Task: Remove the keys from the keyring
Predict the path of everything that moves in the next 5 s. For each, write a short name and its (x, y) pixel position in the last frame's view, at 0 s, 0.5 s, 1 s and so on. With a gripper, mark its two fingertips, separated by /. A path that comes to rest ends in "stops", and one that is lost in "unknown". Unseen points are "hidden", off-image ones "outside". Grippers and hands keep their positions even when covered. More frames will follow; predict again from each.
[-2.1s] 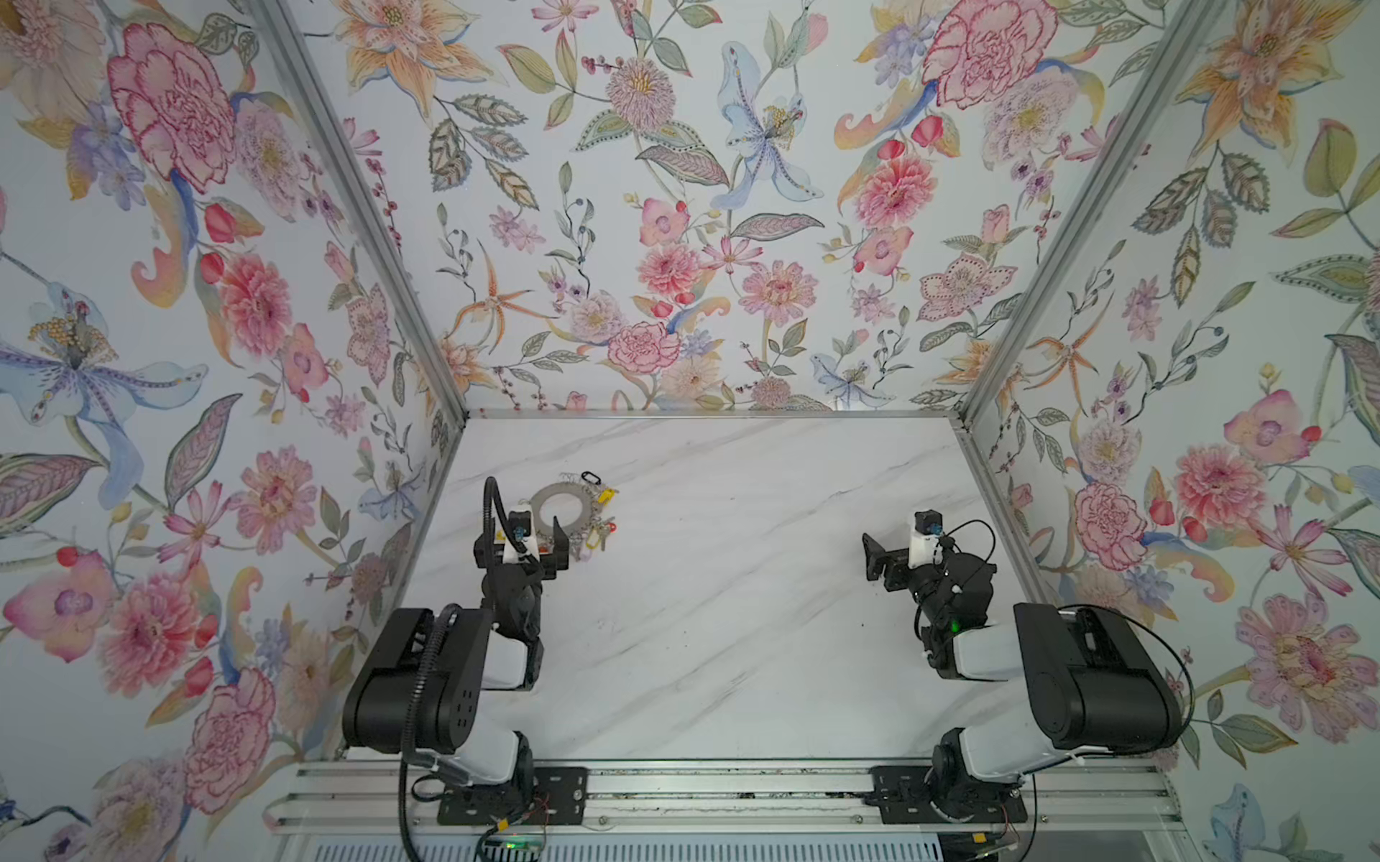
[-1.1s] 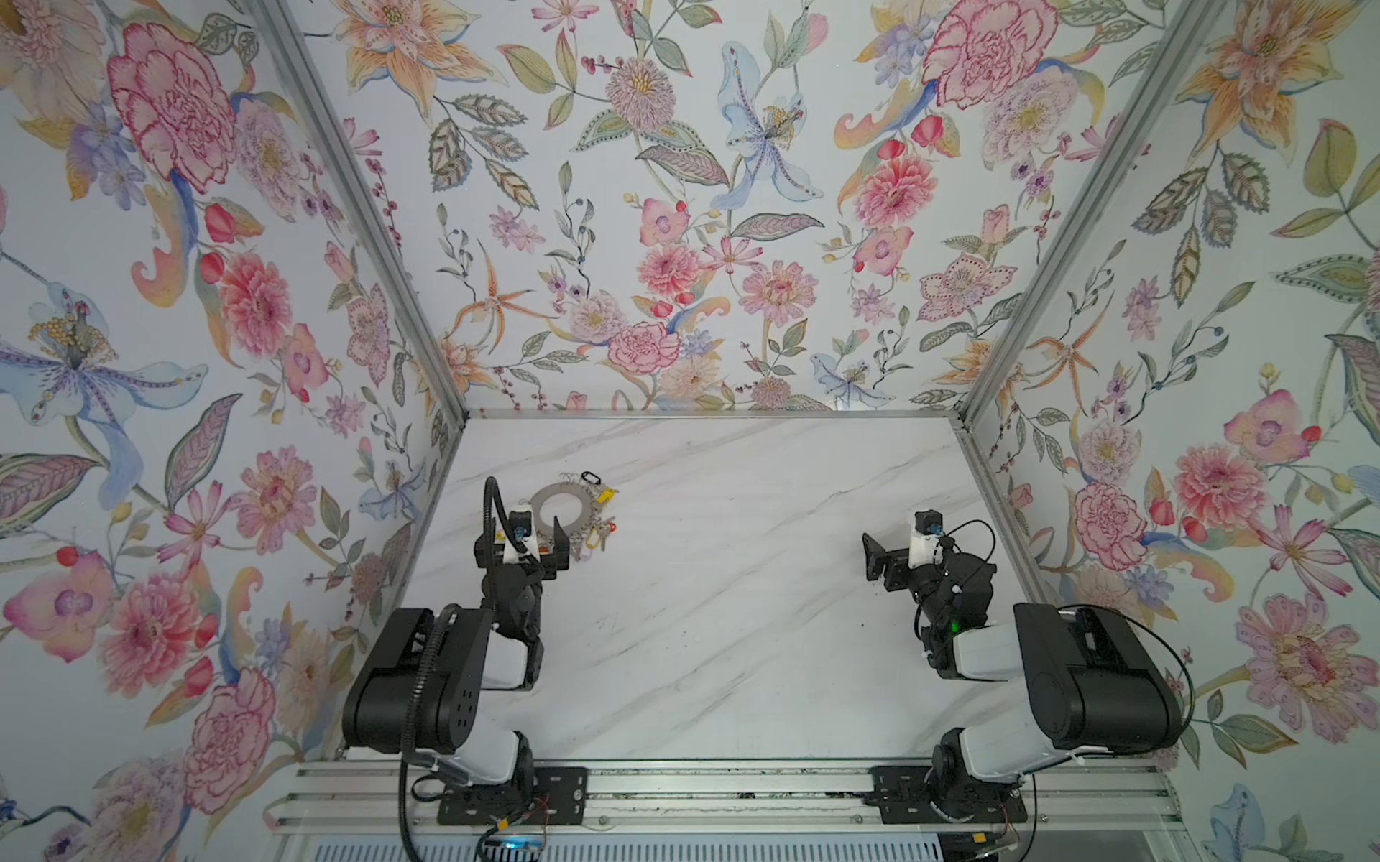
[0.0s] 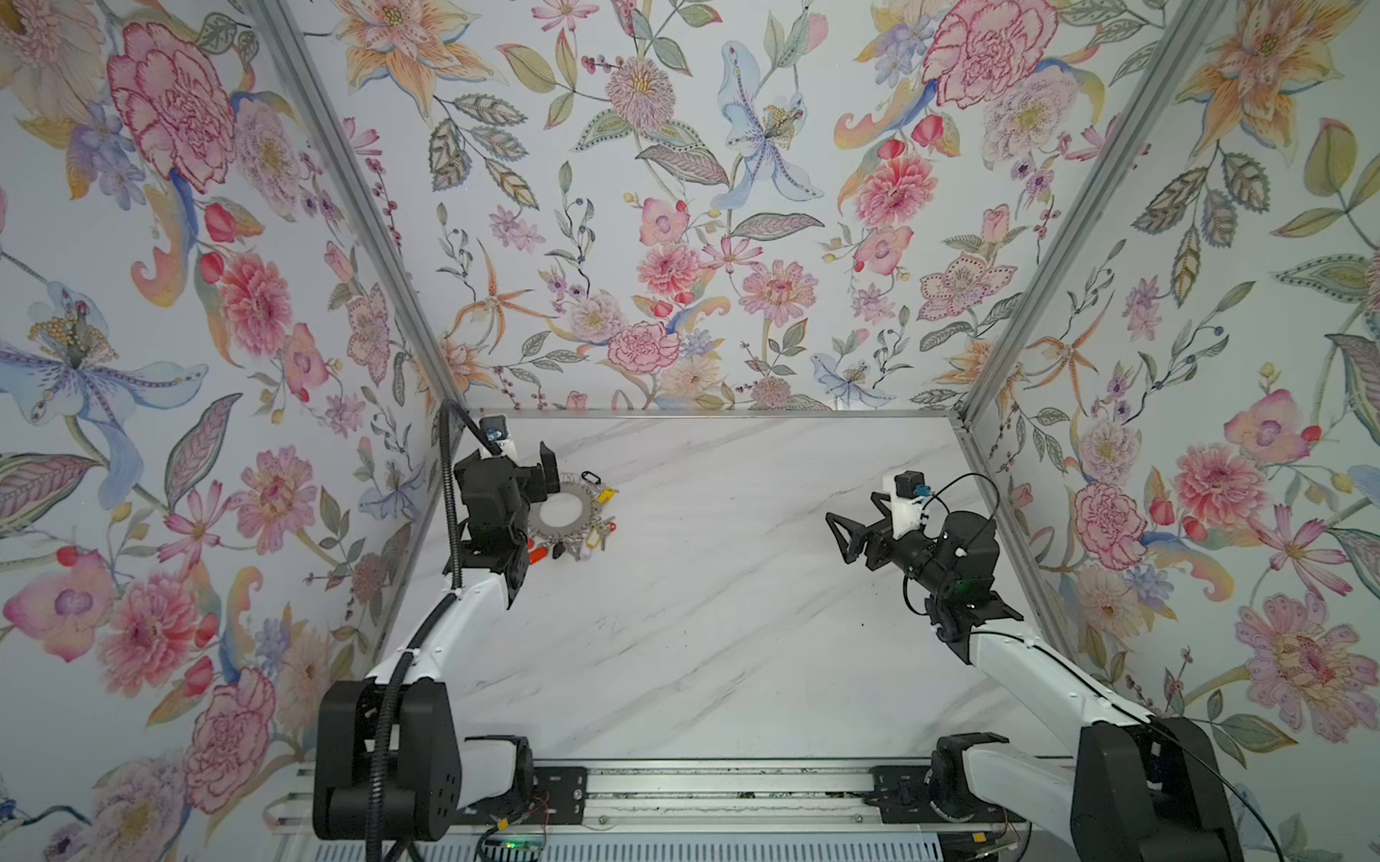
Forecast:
large metal keyring with tagged keys: (561, 515) (561, 515) (561, 515) (563, 516) (571, 518) (600, 530) (648, 559) (666, 570) stops
robot's left gripper: (482, 453)/(541, 446) (499, 470)/(547, 466) (516, 499)/(553, 493) (521, 512)/(549, 506) (541, 525)/(569, 522) (570, 539)/(597, 540) (614, 565)/(641, 569) (637, 575)/(666, 581) (625, 548)/(653, 552) (631, 566)/(657, 570) (635, 564)/(661, 567)
robot's right gripper: (828, 517)/(870, 496) (767, 551)/(799, 529) (727, 552)/(755, 530) (722, 547)/(749, 525) (722, 547)/(749, 525) (724, 552)/(750, 531) (729, 552)/(756, 534) (736, 555)/(766, 556) (717, 564)/(740, 570) (699, 566)/(719, 574) (694, 558)/(713, 564)

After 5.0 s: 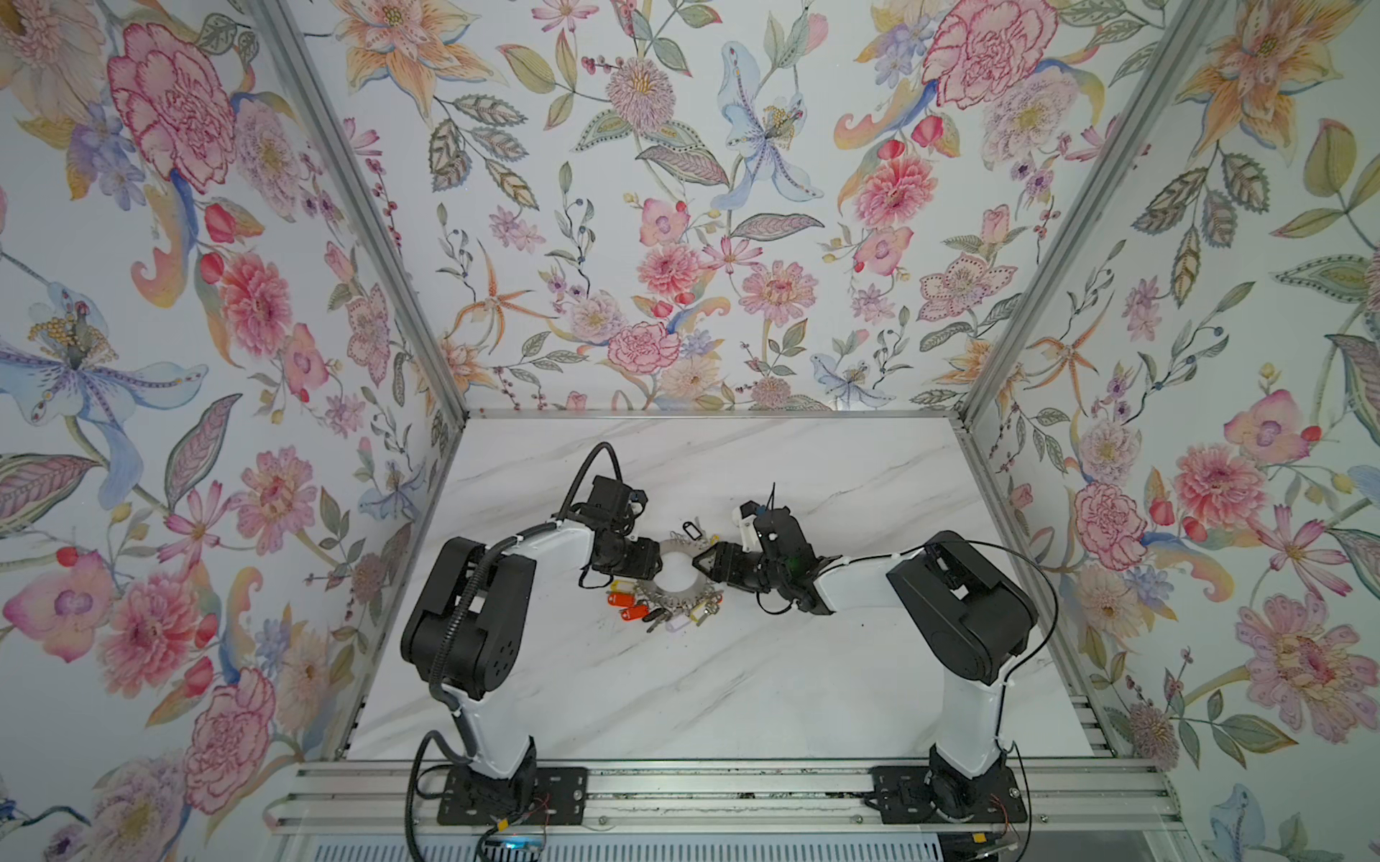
large metal keyring with tagged keys: (671, 573) (668, 578) (662, 582) (660, 582) (657, 582) (659, 568) (671, 533) (689, 495) (695, 480) stops
robot's left gripper: (635, 564)/(661, 568) (636, 562)/(662, 566) (636, 562)/(662, 565) (632, 564)/(658, 566) (629, 565)/(655, 567) (624, 552)/(656, 551) (604, 493)/(637, 492) (618, 473)/(645, 475) (641, 454)/(653, 457) (658, 449)/(663, 451) (664, 448)/(665, 448)
robot's right gripper: (694, 558)/(714, 565) (689, 559)/(705, 565) (687, 550)/(696, 555) (688, 553)/(692, 556) (688, 556)/(689, 558) (690, 548)/(690, 549) (713, 506)/(713, 507) (729, 465)/(729, 465) (734, 451)/(734, 451) stops

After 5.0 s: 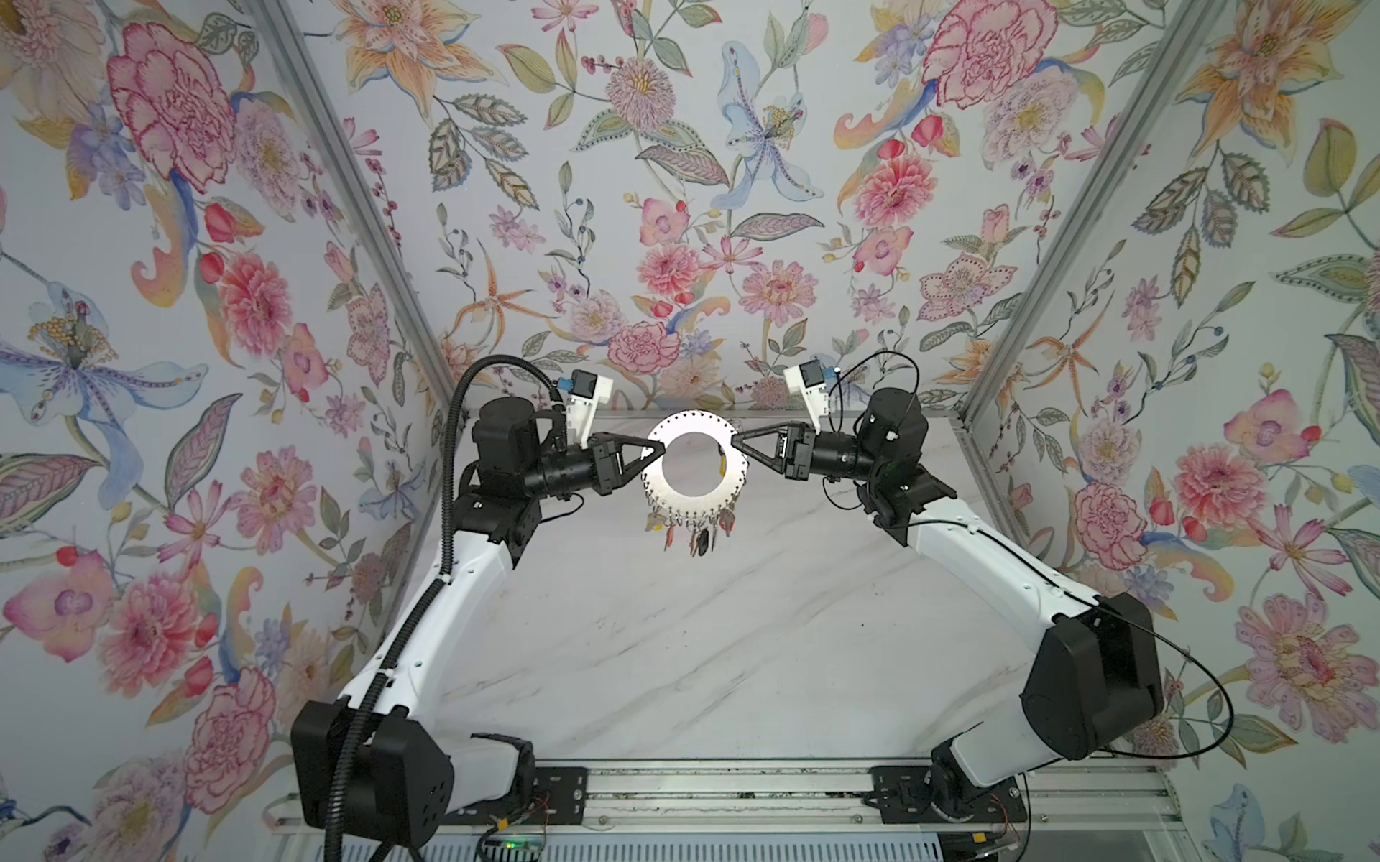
large metal keyring with tagged keys: (692, 476) (688, 457) (686, 437) (690, 436) (692, 435) (692, 433) (692, 432) (691, 435) (689, 440) (694, 464) (709, 513)
robot's left gripper: (664, 448)/(665, 448) (658, 428)/(658, 428) (652, 420)/(652, 420) (658, 425)/(658, 425) (658, 425)/(658, 425) (657, 423)/(657, 423) (658, 422)/(658, 422) (657, 422)/(658, 422) (654, 422)/(654, 422) (660, 444)/(661, 443) (665, 455)/(670, 449)
robot's right gripper: (735, 443)/(735, 442) (765, 430)/(772, 424) (747, 501)/(760, 482) (685, 551)/(702, 522) (675, 516)/(695, 495) (671, 505)/(690, 486) (674, 490)/(689, 477) (677, 483)/(686, 476) (695, 478)/(696, 478) (709, 477)/(709, 476) (725, 462)/(726, 461)

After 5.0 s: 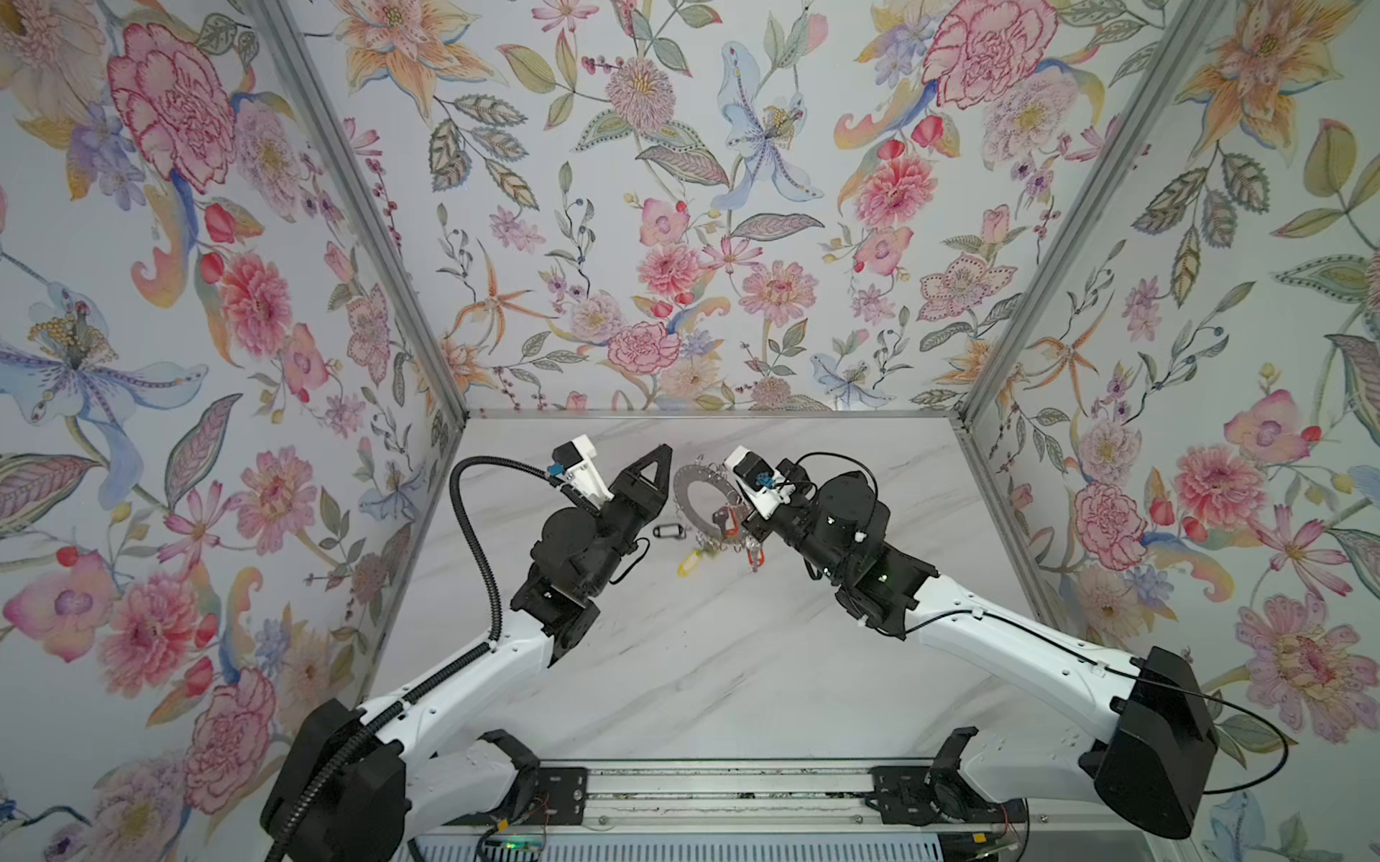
large metal keyring with tagged keys: (709, 513) (716, 491) (727, 548) (736, 544) (719, 536) (707, 537) (715, 547) (730, 549) (727, 536) stops
robot's left gripper: (665, 454)/(670, 449) (665, 455)/(681, 450) (667, 418)/(694, 431) (694, 454)/(714, 473) (711, 474)/(721, 496) (723, 493)/(729, 511) (729, 497)/(731, 504) (733, 502)/(733, 502) (730, 491)/(730, 491) (730, 484)/(730, 484) (728, 477)/(728, 477)
robot's right gripper: (725, 462)/(726, 461) (733, 469)/(734, 469) (739, 479)/(739, 478) (739, 482)/(739, 481) (734, 491)/(734, 490) (733, 494)/(733, 493) (733, 494)/(733, 493) (736, 492)/(736, 491) (743, 487)/(743, 487) stops

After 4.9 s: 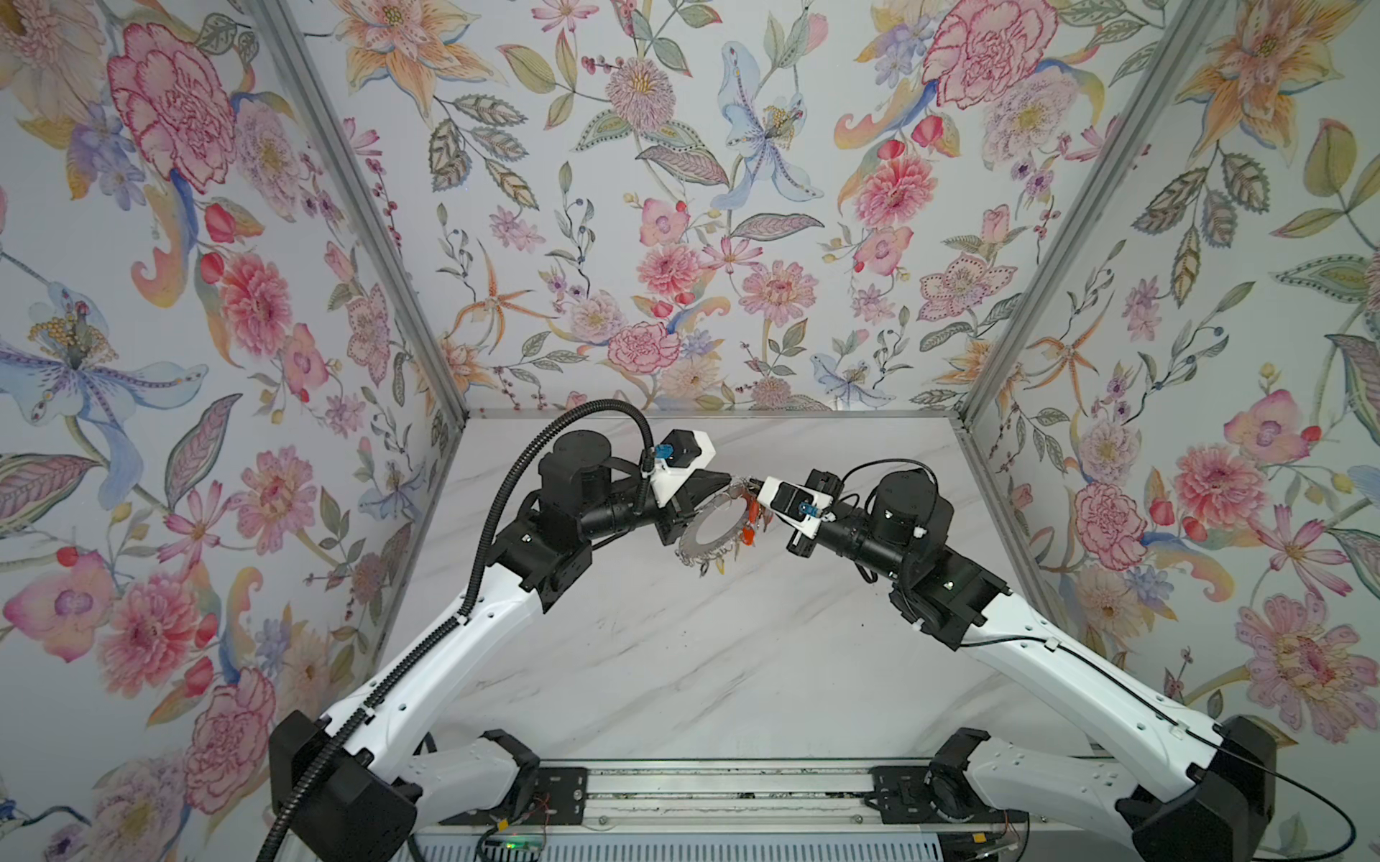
large metal keyring with tagged keys: (720, 526) (733, 537) (748, 530) (747, 537) (744, 549) (746, 553) (748, 545) (757, 549) (757, 536) stops
robot's left gripper: (729, 478)/(729, 478) (729, 473)/(729, 473) (729, 468)/(729, 468) (735, 480)/(743, 499) (742, 488)/(749, 510) (746, 500)/(746, 501) (743, 502)/(743, 502) (746, 497)/(746, 497) (745, 485)/(745, 485) stops

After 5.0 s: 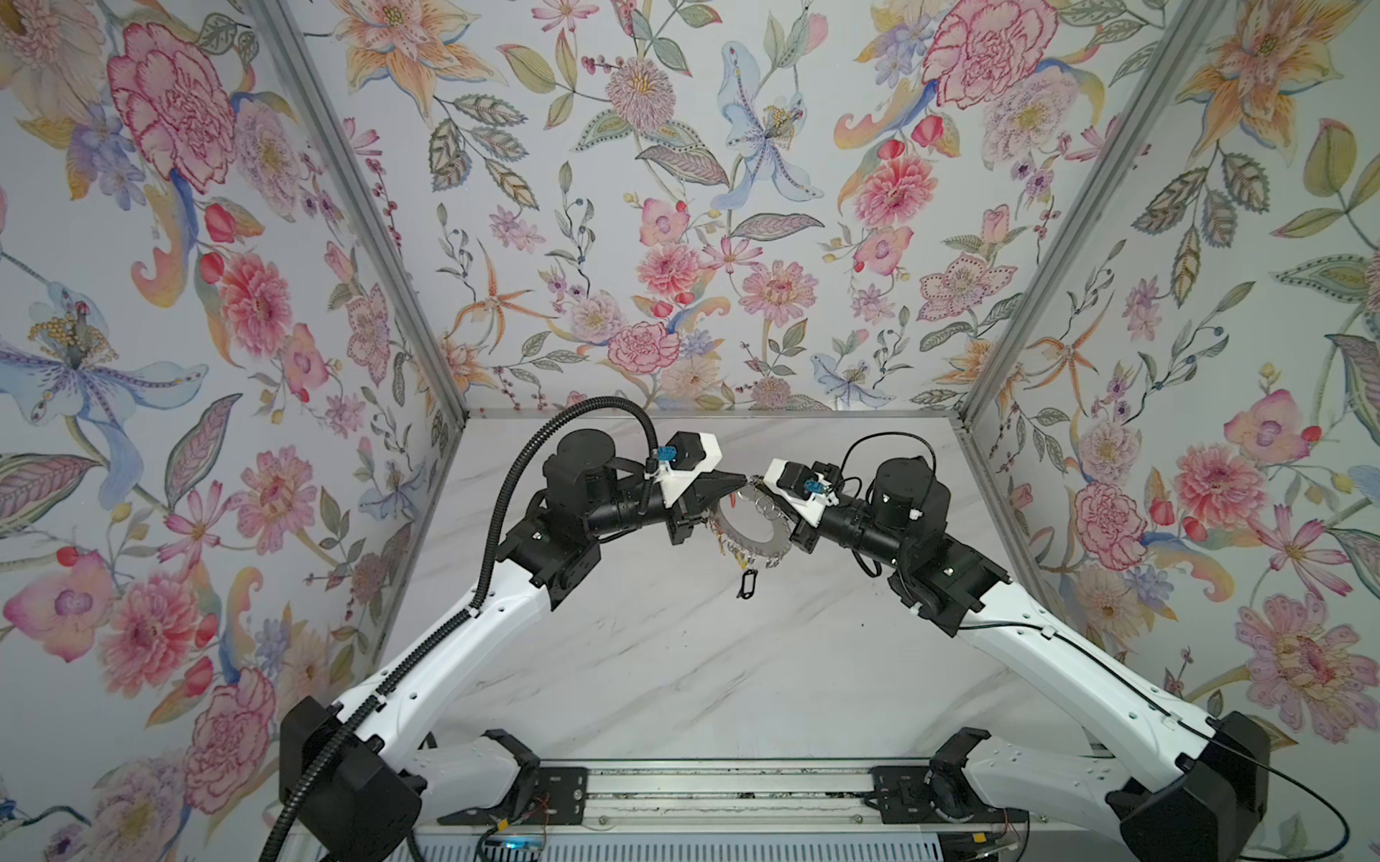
robot's right gripper: (753, 482)/(753, 481) (757, 483)/(758, 482) (760, 492)/(761, 492) (766, 493)/(766, 492) (760, 492)/(761, 491) (760, 486)/(760, 486) (765, 493)/(765, 492) (757, 502)/(757, 501) (757, 502)/(758, 501) (754, 503)/(754, 503) (752, 514)/(753, 514)

